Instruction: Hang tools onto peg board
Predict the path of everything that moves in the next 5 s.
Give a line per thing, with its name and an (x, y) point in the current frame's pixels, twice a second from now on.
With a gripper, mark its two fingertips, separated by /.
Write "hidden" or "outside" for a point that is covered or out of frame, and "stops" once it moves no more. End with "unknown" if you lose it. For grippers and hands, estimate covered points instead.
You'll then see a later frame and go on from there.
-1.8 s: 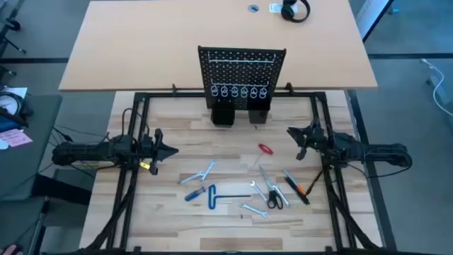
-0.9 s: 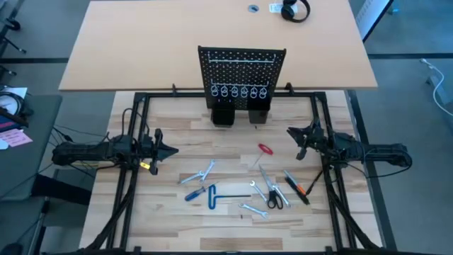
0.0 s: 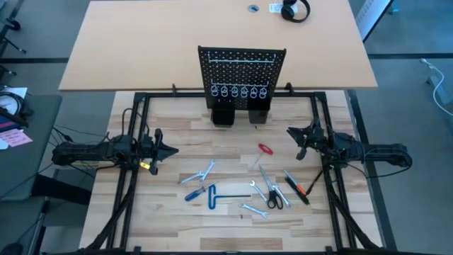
red T-handle hex key: (263, 154) (263, 154) (263, 154) (263, 154) (263, 154) (263, 154) (261, 154) (260, 154) (249, 143) (236, 134) (231, 138)
robot's left gripper: (179, 152)/(179, 152) (179, 152)/(179, 152) (179, 151)/(179, 151) (178, 147)/(178, 147) (180, 147)/(180, 147) (181, 147)/(181, 147) (181, 147)/(181, 147) (181, 148)/(181, 148) (188, 148)/(188, 148) (218, 145)/(219, 151) (226, 140)/(228, 149)
robot's right gripper: (287, 131)/(288, 129) (288, 130)/(288, 129) (280, 145)/(280, 143) (272, 149)/(273, 143) (266, 151)/(270, 143) (263, 156)/(268, 150) (266, 157)/(268, 153) (264, 157)/(265, 154) (246, 135)/(248, 130) (238, 131)/(240, 126) (234, 136)/(235, 131)

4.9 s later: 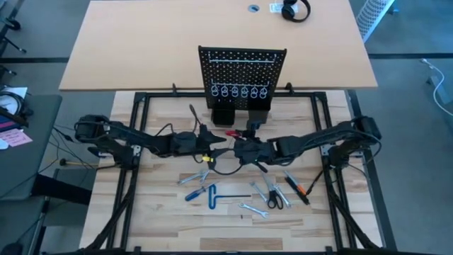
red T-handle hex key: (231, 137) (229, 138) (227, 139) (225, 151) (225, 160) (226, 161) (225, 161) (228, 161) (231, 163) stops
robot's left gripper: (226, 141)/(229, 149) (226, 143)/(228, 149) (227, 149)/(227, 149) (222, 151)/(222, 151) (217, 154)/(217, 154) (211, 154)/(211, 154) (210, 155)/(210, 155) (212, 161)/(212, 161) (222, 164)/(220, 171) (224, 158)/(220, 167) (228, 162)/(226, 166)
robot's right gripper: (235, 136)/(236, 131) (229, 137)/(230, 132) (229, 138)/(230, 132) (231, 153)/(231, 138) (233, 167)/(232, 153) (224, 169)/(222, 159) (226, 163)/(226, 162) (226, 160)/(226, 160) (228, 167)/(228, 167) stops

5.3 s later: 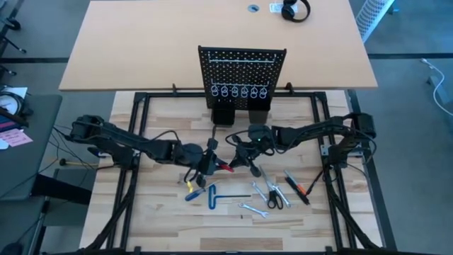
red T-handle hex key: (228, 169) (222, 154) (220, 123) (219, 91) (215, 88) (213, 84) (213, 85) (216, 89) stops
robot's left gripper: (227, 165)/(226, 167) (216, 147)/(216, 149) (206, 93)/(207, 95) (212, 90)/(212, 92) (208, 88)/(208, 90) (208, 83)/(209, 85) (208, 86)/(209, 88) (212, 89)/(213, 92) (210, 87)/(213, 93) (193, 84)/(195, 91) (188, 132)/(189, 138)
robot's right gripper: (228, 167)/(228, 167) (232, 157)/(231, 151) (234, 159)/(234, 154) (233, 160)/(234, 155) (233, 161)/(234, 155) (233, 161)/(234, 155) (232, 161)/(233, 155) (232, 161)/(233, 155) (232, 161)/(233, 155) (233, 163)/(234, 157) (235, 169)/(235, 163)

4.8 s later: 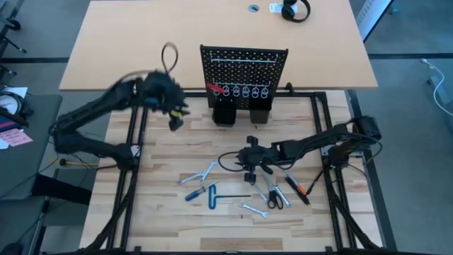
blue-handled screwdriver: (200, 191) (200, 191) (200, 191) (199, 191) (198, 190) (197, 189) (200, 184) (206, 176) (212, 169) (213, 166) (210, 163)
robot's left gripper: (188, 110)/(189, 115) (194, 157)/(194, 163) (203, 174)/(203, 180) (197, 184)/(197, 191) (195, 184)/(195, 190) (194, 184)/(195, 190) (190, 179)/(191, 185) (197, 161)/(199, 167) (208, 163)/(207, 173) (211, 162)/(210, 173) (214, 164)/(214, 168)
robot's right gripper: (235, 163)/(235, 158) (233, 188)/(232, 182) (216, 195)/(215, 189) (214, 185)/(213, 182) (214, 182)/(213, 180) (213, 181)/(213, 179) (220, 177)/(220, 177) (223, 167)/(223, 166) stops

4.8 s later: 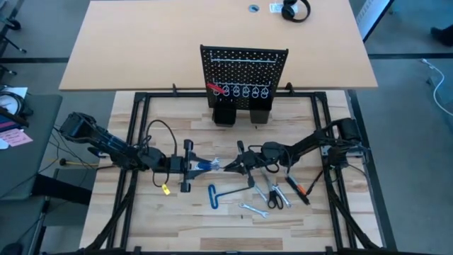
blue-handled screwdriver: (213, 166) (207, 157) (200, 148) (197, 148) (196, 149) (203, 134) (215, 110) (227, 86) stops
robot's left gripper: (211, 165)/(211, 170) (225, 154)/(226, 159) (210, 133)/(211, 138) (201, 138)/(203, 142) (199, 140)/(201, 143) (213, 134)/(214, 138) (232, 89)/(233, 94) (231, 78)/(233, 82) stops
robot's right gripper: (224, 169)/(223, 168) (231, 165)/(231, 157) (229, 130)/(231, 126) (219, 94)/(219, 94) (220, 93)/(221, 93) (247, 136)/(247, 136) (258, 152)/(259, 151) stops

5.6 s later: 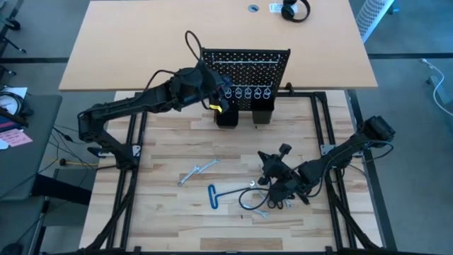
blue-handled screwdriver: (226, 84) (228, 85) (229, 85) (228, 85) (228, 85) (228, 87) hidden hidden hidden (228, 94) (228, 94)
robot's left gripper: (230, 78)/(232, 82) (231, 80)/(234, 83) (230, 78)/(233, 82) (230, 79)/(233, 85) (230, 76)/(233, 83) (226, 86)/(227, 89) (227, 85)/(228, 86) (240, 95)/(240, 96) (236, 95)/(236, 96) (212, 133)/(212, 133) (201, 166)/(201, 166)
robot's right gripper: (258, 152)/(258, 152) (258, 152)/(258, 152) (258, 152)/(258, 152) (258, 152)/(258, 152) (258, 152)/(258, 152) (258, 150)/(258, 150) (258, 151)/(258, 151) (257, 151)/(257, 150) (257, 151)/(257, 150) (260, 161)/(260, 161) (236, 192)/(235, 191)

